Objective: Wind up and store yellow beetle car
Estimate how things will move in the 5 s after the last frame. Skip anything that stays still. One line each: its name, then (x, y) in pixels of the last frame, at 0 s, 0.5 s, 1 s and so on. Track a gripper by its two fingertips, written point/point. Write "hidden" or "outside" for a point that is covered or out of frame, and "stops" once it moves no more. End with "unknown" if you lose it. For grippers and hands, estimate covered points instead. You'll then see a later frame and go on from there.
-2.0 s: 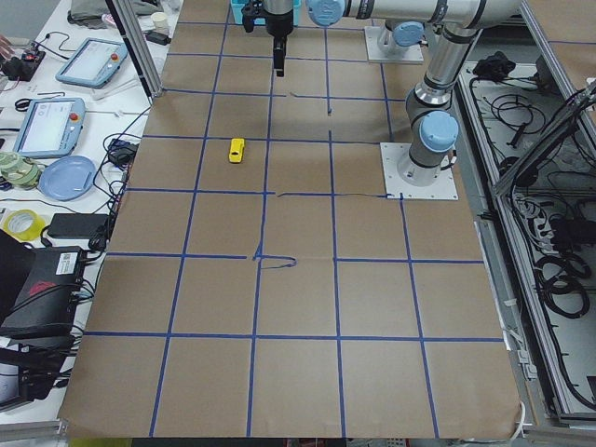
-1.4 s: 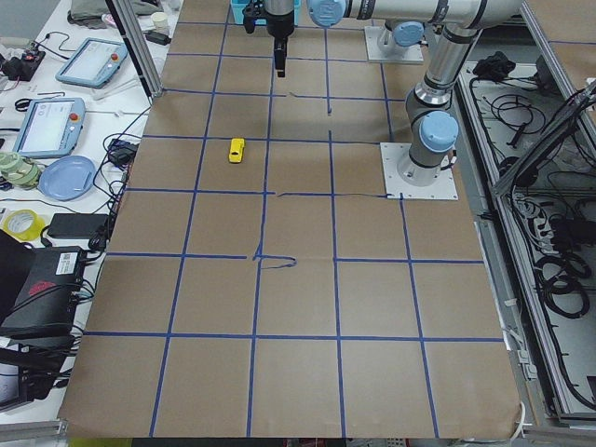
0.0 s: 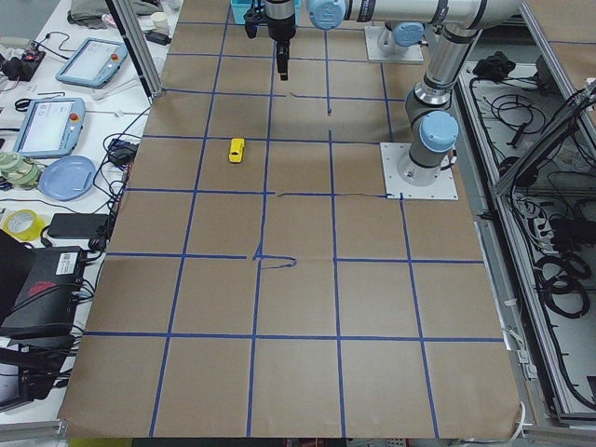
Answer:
robot's left gripper: (285, 81)/(286, 61) (286, 80)/(288, 61) (288, 81)/(290, 62) (282, 88)/(283, 68) (282, 92)/(271, 75) (278, 100)/(256, 90) (263, 112)/(238, 109) (249, 127)/(225, 126) (248, 138)/(224, 138) (249, 145)/(226, 145) (250, 148)/(227, 149)

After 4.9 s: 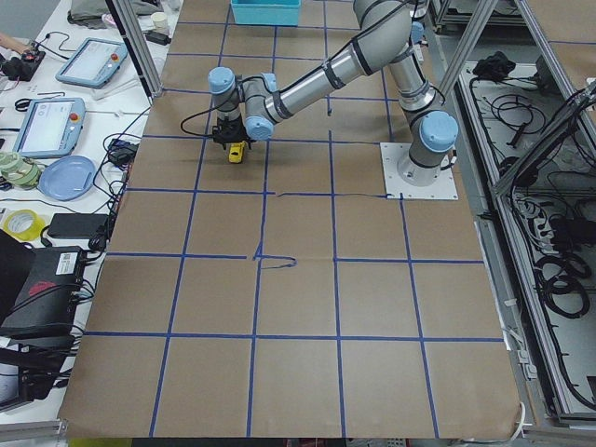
yellow beetle toy car: (237, 150) (235, 144) (234, 138) (237, 132) (241, 127) (241, 130) (241, 134) (240, 144) (238, 156) (237, 166) (237, 172)
robot's left gripper: (250, 148)/(227, 149) (245, 149)/(231, 150) (240, 143)/(229, 143) (242, 126)/(231, 126) (248, 124)/(237, 124) (248, 127)/(238, 127) (247, 131)/(237, 131) (245, 141)/(234, 141) (243, 154)/(232, 153) (243, 167)/(232, 167) (245, 171)/(232, 171)

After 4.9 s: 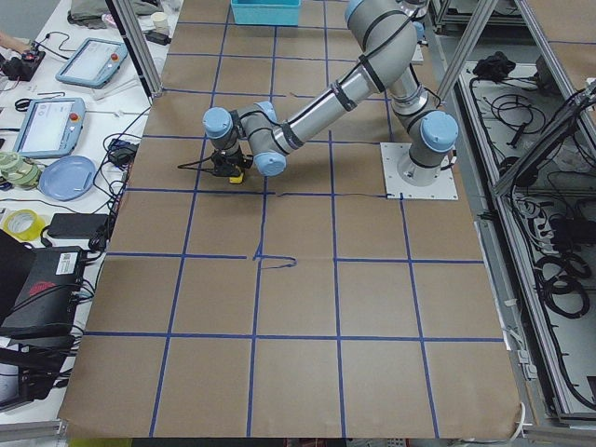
yellow beetle toy car: (237, 172) hidden hidden hidden hidden (267, 35) stops
robot's left gripper: (244, 171)/(232, 171) (250, 165)/(226, 163) (252, 156)/(230, 146) (246, 135)/(232, 119) (247, 111)/(238, 92) (258, 86)/(251, 66) (288, 77)/(283, 57) (292, 74)/(293, 54) (285, 80)/(286, 61) (284, 84)/(285, 65) (285, 87)/(286, 69)
robot's right gripper: outside outside outside outside outside outside (293, 15)/(287, 3) (293, 29)/(279, 20) (290, 34)/(272, 28) (285, 35)/(266, 33) (281, 36)/(264, 38)

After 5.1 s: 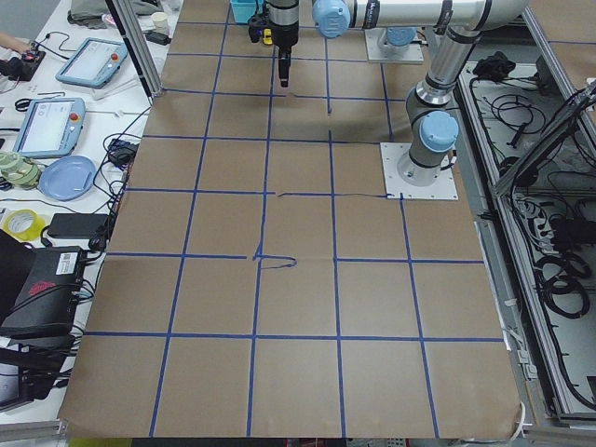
yellow beetle toy car: (267, 35) (267, 33) (267, 31) (266, 27) (262, 16) (260, 9) hidden hidden hidden hidden hidden
robot's right gripper: (280, 36)/(263, 38) (278, 37)/(264, 39) (272, 36)/(263, 37) (271, 30)/(262, 30) (266, 10)/(256, 10) outside outside (275, 7)/(266, 7) (277, 12)/(267, 12) outside outside

